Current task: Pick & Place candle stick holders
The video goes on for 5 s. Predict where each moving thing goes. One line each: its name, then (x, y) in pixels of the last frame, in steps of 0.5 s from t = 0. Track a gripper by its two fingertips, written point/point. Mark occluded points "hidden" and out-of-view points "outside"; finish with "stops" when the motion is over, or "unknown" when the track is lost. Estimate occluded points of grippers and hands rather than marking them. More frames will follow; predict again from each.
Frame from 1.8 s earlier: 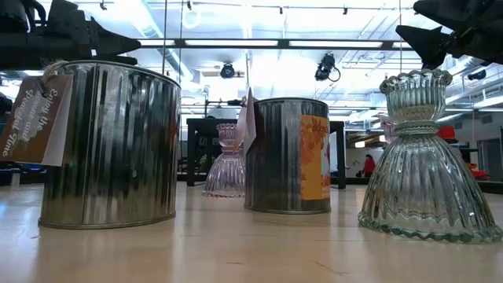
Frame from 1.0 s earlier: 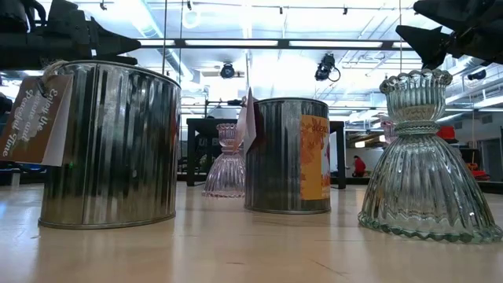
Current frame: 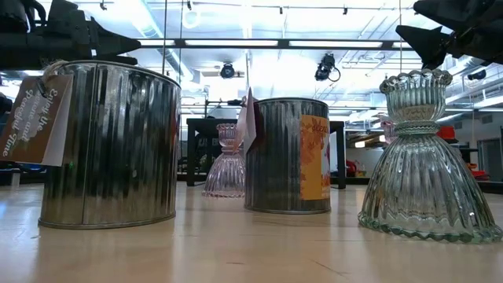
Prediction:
pink glass candlestick holder: (396, 156) (396, 156) (396, 156) (396, 156) (396, 156) (396, 156) (396, 156) (394, 156) (392, 156) (386, 151) (380, 145)
robot's left gripper: (136, 61)/(140, 46) (137, 60)/(139, 41) stops
robot's right gripper: (413, 6)/(396, 30) outside/(399, 24) outside/(398, 16) (390, 33)/(374, 61) (427, 57)/(407, 87) (428, 86)/(412, 114) (429, 122)/(414, 152) (424, 132)/(405, 163) (397, 134)/(380, 157) (383, 152)/(375, 163) (365, 131)/(361, 139)

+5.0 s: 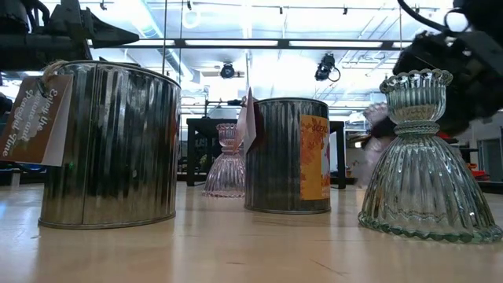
pink glass candlestick holder: (380, 145) (338, 85) (310, 59) (301, 88) (298, 109) hidden hidden hidden hidden hidden hidden
robot's right gripper: (365, 131)/(361, 139) (312, 45)/(314, 52) (296, 62)/(300, 66) (286, 91)/(290, 94) (289, 102)/(294, 104) (289, 101)/(293, 104) (270, 106)/(274, 108) (260, 107)/(265, 109) (258, 104)/(263, 107) (257, 101)/(261, 104) (260, 106)/(265, 109)

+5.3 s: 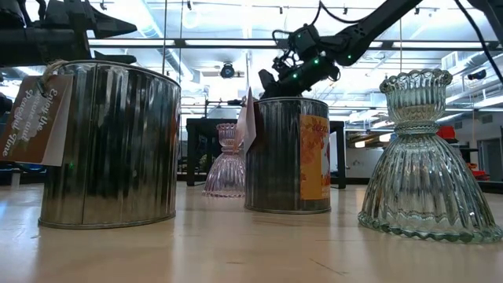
robot's right gripper: (256, 107)/(261, 110) (255, 112)/(259, 114) (252, 112)/(263, 117) (253, 99)/(264, 104) (257, 70)/(267, 78) outside/(297, 16) outside (471, 17)/(429, 73) (475, 59)/(434, 109) (430, 74)/(397, 118) (409, 88)/(383, 129)

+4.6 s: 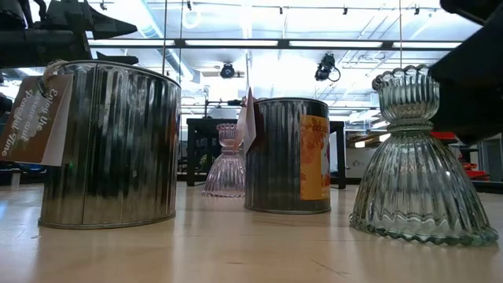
green glass candlestick holder: (420, 156) (423, 151) (426, 145) (419, 109) (357, 22) (314, 35) (296, 68) (286, 94) hidden hidden hidden
robot's right gripper: (426, 81)/(394, 124) (408, 88)/(382, 129) (370, 105)/(358, 133) (365, 97)/(355, 116) outside (296, 21)/(299, 27) (283, 70)/(288, 75) (272, 90)/(277, 93) (279, 97)/(284, 99) (280, 102)/(285, 105) (280, 107)/(285, 109)

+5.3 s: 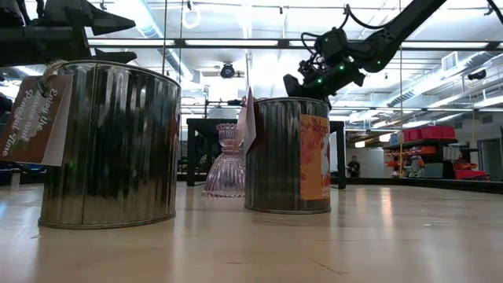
robot's right gripper: (280, 108)/(285, 110) (280, 109)/(287, 112) (277, 105)/(284, 109) (275, 104)/(286, 109) (276, 95)/(287, 101) (279, 69)/(286, 78) outside/(283, 11) outside/(315, 4) outside outside/(295, 27) (316, 33)/(312, 88)

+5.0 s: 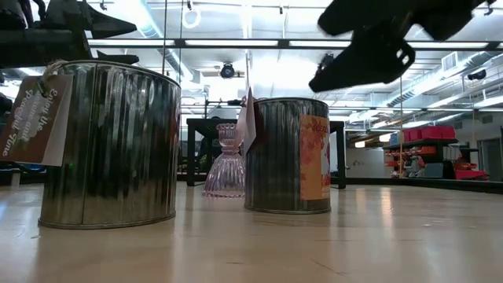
metal candle tin with orange label: (287, 156) (287, 156) (287, 156) (286, 156) (285, 156) (282, 156) (279, 156) (279, 156) (279, 156) (280, 156) (270, 156)
robot's right gripper: (316, 33)/(312, 88) (303, 80)/(306, 106) (294, 91)/(301, 110) (287, 93)/(298, 112) (283, 80)/(292, 106) (280, 97)/(292, 117) (265, 102)/(280, 119) (262, 88)/(276, 107) (271, 104)/(285, 115) (274, 110)/(287, 119) (264, 119)/(282, 128)

